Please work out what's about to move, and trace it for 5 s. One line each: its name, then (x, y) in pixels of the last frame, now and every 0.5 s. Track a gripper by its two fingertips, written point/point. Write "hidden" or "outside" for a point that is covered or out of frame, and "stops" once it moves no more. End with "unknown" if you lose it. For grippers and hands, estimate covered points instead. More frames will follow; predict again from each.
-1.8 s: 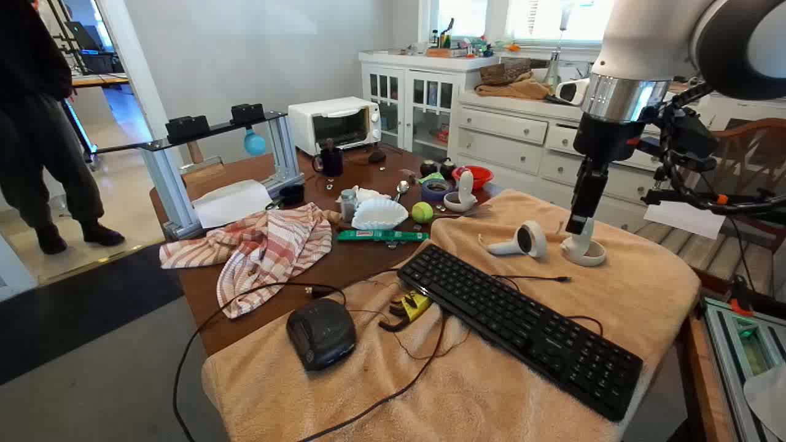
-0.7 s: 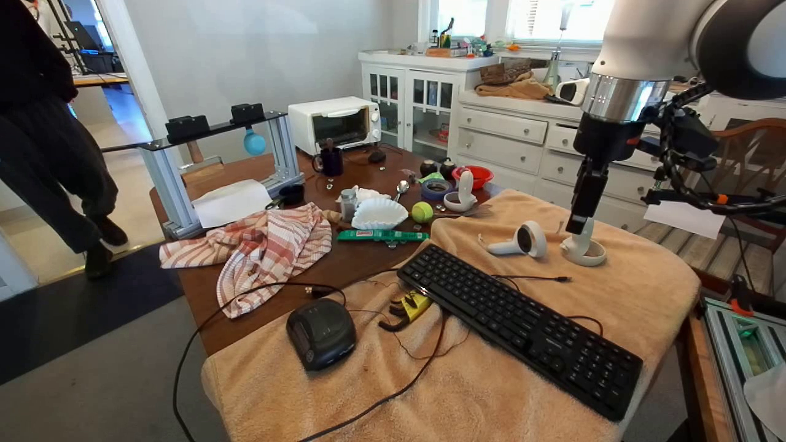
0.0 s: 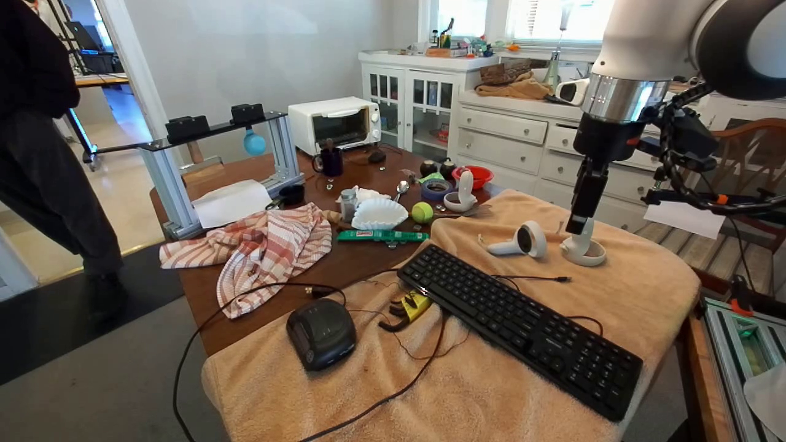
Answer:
gripper: (576, 206)/(572, 231) (576, 206)/(572, 231) (576, 206)/(572, 231) (552, 195)/(547, 220) (497, 194)/(494, 220) (465, 197)/(465, 222) (459, 197)/(460, 222) (412, 199)/(421, 226) (387, 224)/(409, 245) (392, 247)/(419, 264) (407, 269)/(435, 286)

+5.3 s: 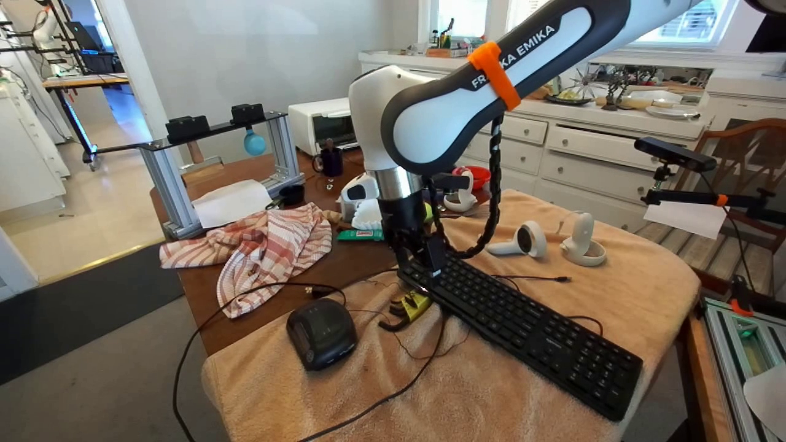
gripper: (406, 267)/(434, 284) (409, 270)/(436, 286) (408, 287)/(434, 302) (398, 291)/(422, 307) (395, 294)/(416, 308) (396, 296)/(417, 310) (399, 297)/(419, 310) (406, 300)/(422, 311) (411, 306)/(421, 313) (410, 307)/(420, 314) (401, 308)/(410, 315)

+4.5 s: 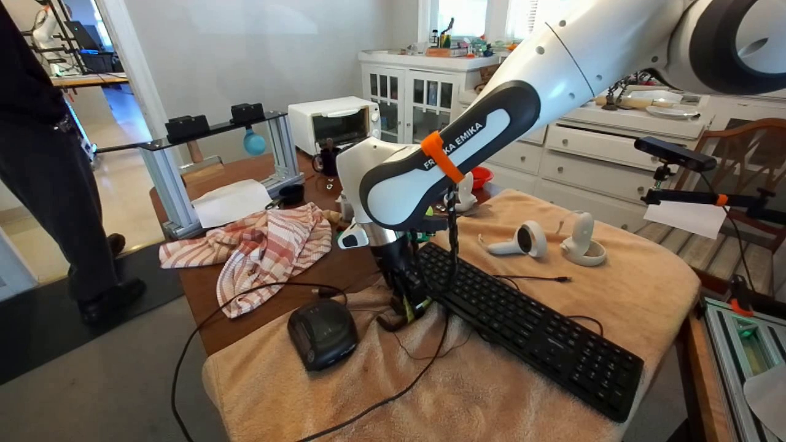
yellow and black claw tool: (411, 307) (401, 300) (390, 293) (381, 288) (379, 294) (377, 300) stops
gripper: (410, 307)/(420, 314) (402, 308)/(411, 316) (386, 298)/(393, 306) (371, 288)/(375, 294) (367, 285)/(371, 292) (361, 281)/(362, 282) (367, 281)/(371, 290) (372, 280)/(384, 300) (376, 288)/(390, 308) (376, 289)/(390, 309) (377, 297)/(388, 311)

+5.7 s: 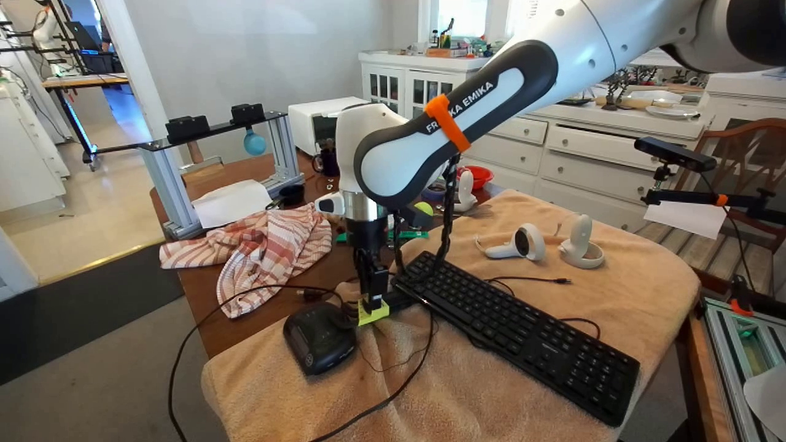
yellow and black claw tool: (378, 308) (378, 307) (378, 307) (378, 307) (378, 307) (378, 307) (378, 307) (378, 307) (376, 304) (370, 299) (360, 291)
gripper: (367, 292)/(376, 306) (351, 277)/(360, 291) (363, 286)/(377, 299) (370, 288)/(384, 304) (378, 284)/(399, 308) (378, 290)/(402, 315) (372, 296)/(394, 319) (369, 301)/(388, 322) (371, 307)/(381, 318) (368, 311)/(376, 319) (352, 300)/(361, 308)

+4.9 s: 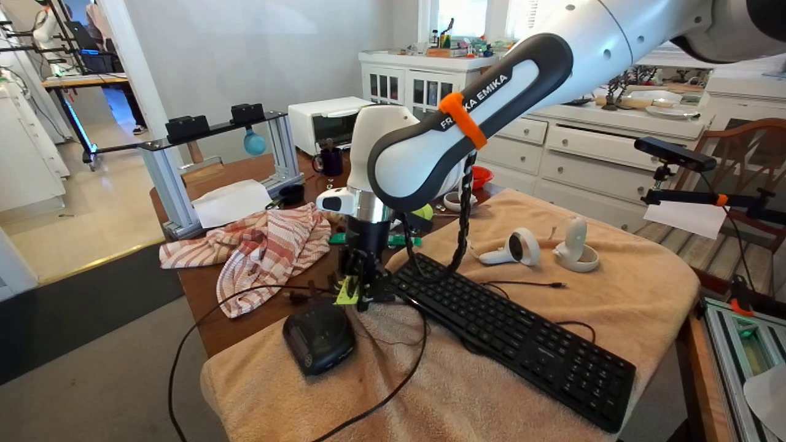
yellow and black claw tool: (361, 292) (355, 281) (359, 282) (359, 281) (357, 277) (357, 267) (354, 260) (346, 246) (349, 224) (360, 208) (367, 211)
gripper: (355, 302)/(363, 309) (351, 293)/(360, 300) (355, 293)/(364, 301) (357, 294)/(364, 300) (354, 292)/(360, 298) (360, 287)/(363, 290) (355, 282)/(358, 285) (339, 269)/(341, 271) (338, 241)/(338, 244) (358, 227)/(357, 230) (364, 221)/(364, 224)

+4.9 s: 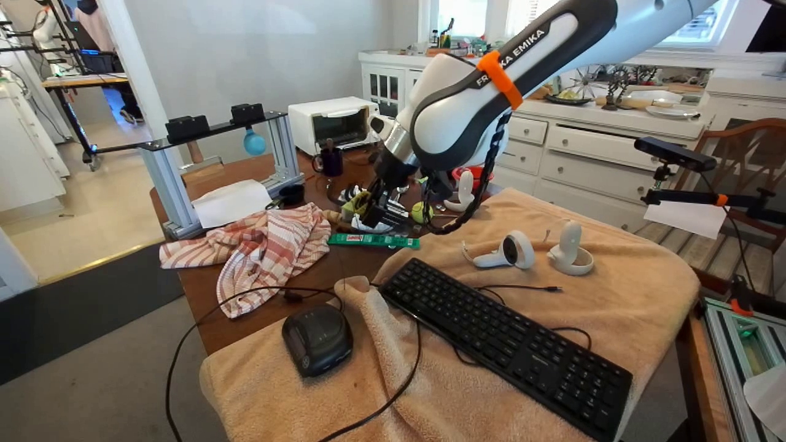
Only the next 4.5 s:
yellow and black claw tool: (366, 210) (376, 217) (381, 218) (382, 215) (384, 213) (390, 206) (408, 208) (413, 212) stops
gripper: (362, 222)/(361, 225) (384, 228)/(384, 232) (382, 234)/(382, 238) (382, 236)/(382, 240) (383, 224)/(382, 228) (393, 209)/(391, 212) (413, 213)/(411, 217) (415, 227)/(414, 230) stops

